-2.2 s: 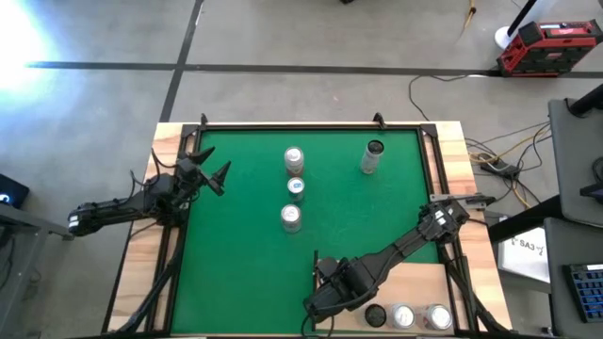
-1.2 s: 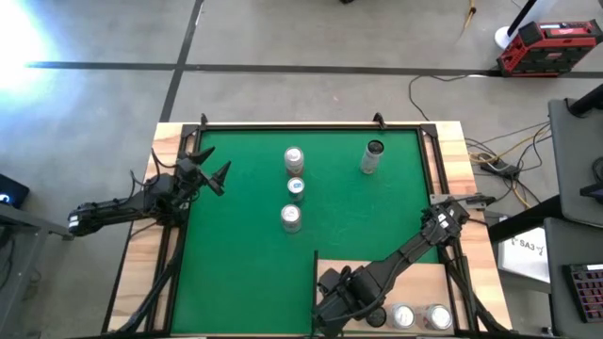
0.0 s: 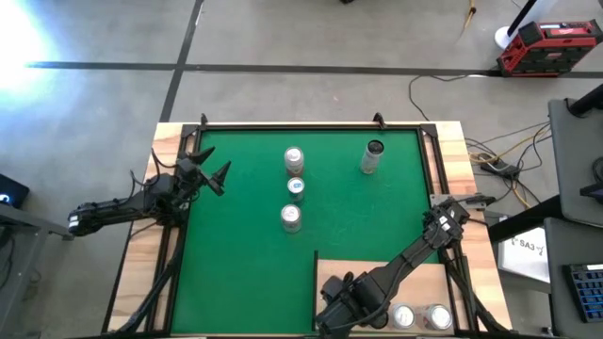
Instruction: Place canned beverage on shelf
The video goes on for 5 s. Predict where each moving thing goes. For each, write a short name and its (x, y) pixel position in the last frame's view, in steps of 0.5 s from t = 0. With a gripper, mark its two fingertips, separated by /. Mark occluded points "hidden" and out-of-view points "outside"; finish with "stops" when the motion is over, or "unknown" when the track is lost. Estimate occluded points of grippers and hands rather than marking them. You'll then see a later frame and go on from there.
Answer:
robot's right gripper: (340, 327)/(353, 311) (338, 329)/(351, 312) (343, 331)/(356, 313) (348, 318)/(359, 300) (351, 280)/(356, 262) (340, 243)/(349, 226) (360, 223)/(375, 219) (378, 205)/(395, 210) (379, 179)/(394, 179) (376, 155)/(390, 157) (367, 157)/(388, 157)

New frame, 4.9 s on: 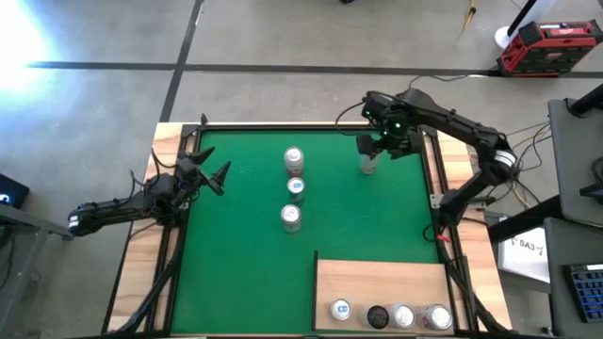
robot's right gripper: (369, 157)/(388, 158) (366, 153)/(389, 153) (365, 154)/(388, 152) (355, 133)/(377, 143) (359, 130)/(380, 135) (370, 130)/(383, 132) (393, 144)/(402, 142) (394, 153)/(402, 148) (387, 166)/(394, 158) stops

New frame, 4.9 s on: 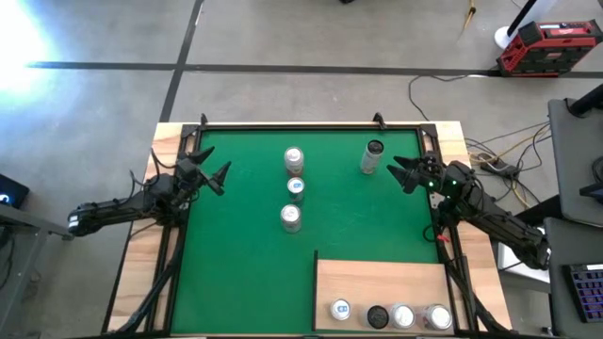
robot's left gripper: (215, 148)/(230, 162) (213, 145)/(225, 155) (224, 156)/(233, 164) (232, 163)/(244, 171) (244, 189)/(262, 191) (265, 203)/(284, 212) (278, 211)/(296, 225) (278, 211)/(299, 224) (277, 208)/(298, 220) (279, 209)/(300, 219) (280, 213)/(297, 219)

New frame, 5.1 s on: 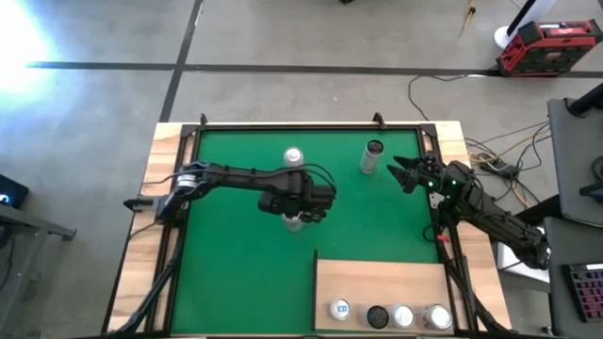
silver beverage can: (292, 218) (304, 220) (311, 222) (322, 220) hidden hidden hidden hidden hidden hidden hidden
robot's left gripper: (282, 213)/(299, 218) (295, 217)/(314, 217) (293, 221)/(312, 217) (312, 217)/(331, 215) (323, 212)/(337, 224) (335, 215)/(343, 232) (334, 218)/(342, 235) (333, 218)/(343, 235) (339, 218)/(348, 235) (328, 217)/(338, 234) (333, 217)/(343, 234)

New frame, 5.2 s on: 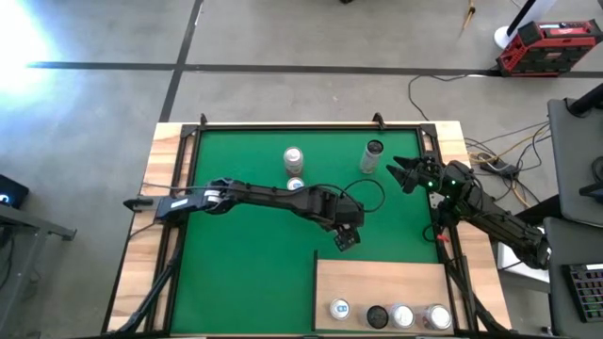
robot's left gripper: (335, 218)/(346, 234) (330, 213)/(340, 230) (318, 212)/(329, 229) (323, 214)/(335, 229) (323, 211)/(342, 228) (323, 217)/(341, 235) (324, 216)/(340, 236) (328, 219)/(338, 233) (335, 220)/(345, 233) (336, 225)/(346, 239) (344, 223)/(353, 238)

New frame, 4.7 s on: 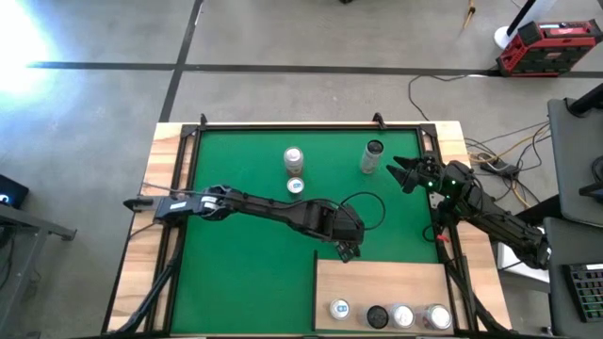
silver beverage can: hidden hidden hidden (378, 232) (386, 235) (389, 235) (391, 233) (394, 231) stops
robot's left gripper: (339, 224)/(349, 239) (348, 223)/(357, 238) (360, 223)/(367, 239) (374, 225)/(381, 242) (382, 229)/(388, 246) (383, 226)/(390, 243) (388, 225)/(394, 242) (389, 221)/(396, 238) stops

